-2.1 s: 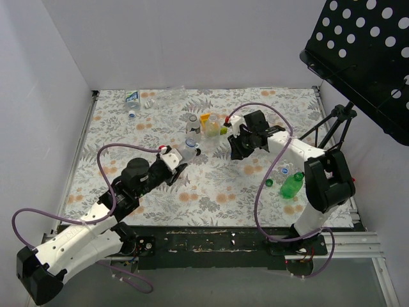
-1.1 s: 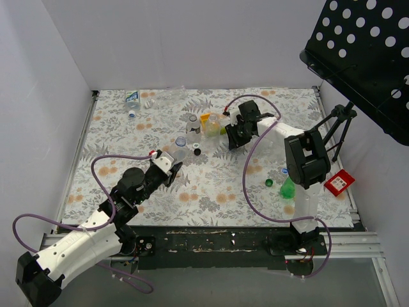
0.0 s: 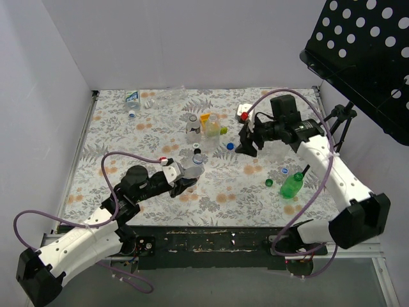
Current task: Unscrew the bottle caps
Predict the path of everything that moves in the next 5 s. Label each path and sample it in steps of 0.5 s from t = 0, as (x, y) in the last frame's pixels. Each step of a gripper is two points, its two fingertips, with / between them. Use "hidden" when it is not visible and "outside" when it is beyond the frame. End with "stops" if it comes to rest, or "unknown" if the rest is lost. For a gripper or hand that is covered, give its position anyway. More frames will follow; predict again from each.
clear Pepsi bottle with blue label: (193, 171) (208, 175) (214, 177) (214, 178) (227, 165) (240, 143) (237, 122) (234, 126) (233, 128) stops
robot's left gripper: (194, 173)/(197, 179) (213, 180)/(214, 187) (216, 178)/(218, 184) (216, 176)/(219, 186) (204, 161)/(214, 185) (177, 159)/(194, 179) (173, 158)/(192, 176) stops
robot's right gripper: (235, 151)/(238, 135) (229, 168)/(221, 146) (224, 175)/(217, 159) (219, 165)/(218, 162) (231, 160)/(230, 153) (241, 123)/(244, 118) (236, 106)/(239, 101) (233, 110)/(236, 106) (232, 111)/(234, 107) (230, 114)/(235, 106) (230, 116)/(237, 105)

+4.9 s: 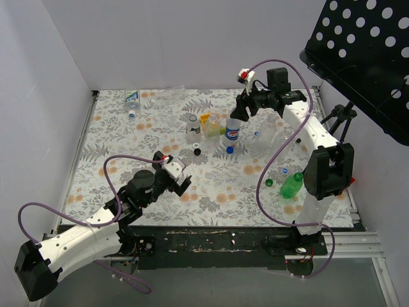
robot's left gripper: (172, 157)/(191, 175) (172, 156)/(191, 174) (170, 153)/(190, 170) (159, 133)/(182, 140) (155, 124)/(173, 123) (154, 128)/(171, 124) (127, 111)/(143, 100) (124, 112)/(141, 103) (124, 108)/(141, 102) (126, 111)/(142, 107) (127, 111)/(137, 108)
robot's right gripper: (230, 116)/(237, 106) (232, 113)/(239, 101) (237, 113)/(245, 98) (253, 127)/(264, 107) (262, 144)/(276, 123) (266, 155)/(280, 135) (265, 161)/(276, 140) (263, 167)/(271, 147) (262, 166)/(270, 147) (261, 168)/(269, 150) (261, 170)/(268, 151)

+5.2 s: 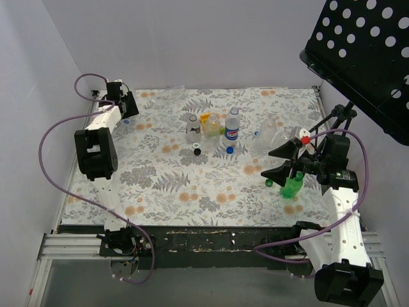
white-capped water bottle with blue-green label: (128, 111) (149, 128) (169, 146) (190, 164) (205, 177) (212, 184) (230, 178) (235, 174) (236, 171) stops
robot's left gripper: (125, 116)/(135, 113) (137, 133)/(147, 128) (158, 161)/(167, 158) (187, 183)/(195, 181) (199, 189)/(206, 188) (200, 185)/(212, 183) (197, 155)/(206, 166) (209, 156)/(212, 172) (216, 159)/(217, 169) (216, 156)/(218, 166) (215, 154)/(217, 164)
robot's right gripper: (261, 172)/(268, 153) (248, 181)/(250, 159) (235, 178)/(230, 152) (217, 176)/(205, 152) (219, 189)/(207, 168) (219, 185)/(214, 174) (237, 186)/(235, 174) (239, 182)/(238, 170) stops

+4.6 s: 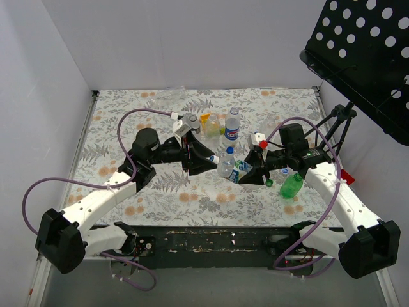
white-capped water bottle with blue-green label: (236, 170) (236, 170) (236, 170) (234, 170) (234, 173) (234, 177) stops
robot's left gripper: (215, 155)/(217, 165) (215, 155)/(217, 164) (215, 155)/(217, 160) (210, 160)/(215, 156) (186, 159)/(200, 162) (201, 173)/(203, 198) (210, 173)/(211, 192) (213, 172)/(214, 188) (214, 176)/(214, 183) (212, 175)/(216, 173) (198, 162)/(212, 161)
robot's right gripper: (238, 181)/(237, 169) (238, 180)/(237, 169) (238, 181)/(237, 170) (238, 181)/(238, 170) (240, 184)/(239, 173) (241, 187)/(239, 176) (240, 189)/(238, 178) (240, 190)/(237, 179) (240, 191)/(237, 180) (240, 189)/(238, 178) (242, 188)/(241, 177)

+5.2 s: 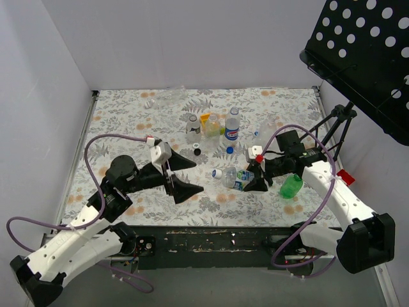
robot's left gripper: (196, 164)/(204, 186) (212, 167)/(213, 192) (216, 166)/(217, 185) (218, 171)/(218, 183) (218, 173)/(219, 181) (217, 172)/(220, 176) (211, 172)/(225, 168) (203, 162)/(209, 188) (217, 163)/(218, 188) (219, 168)/(219, 184) (219, 172)/(219, 179)

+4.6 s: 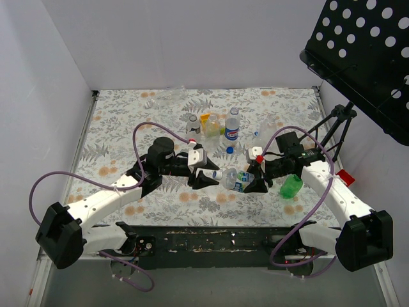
robot's left gripper: (219, 170)/(219, 183) (218, 170)/(220, 176) (215, 168)/(220, 165) (206, 152)/(218, 164) (215, 167)/(215, 192) (219, 169)/(218, 188) (219, 171)/(219, 179) (217, 170)/(220, 175) (211, 164)/(224, 168) (211, 165)/(213, 191) (217, 170)/(218, 187)

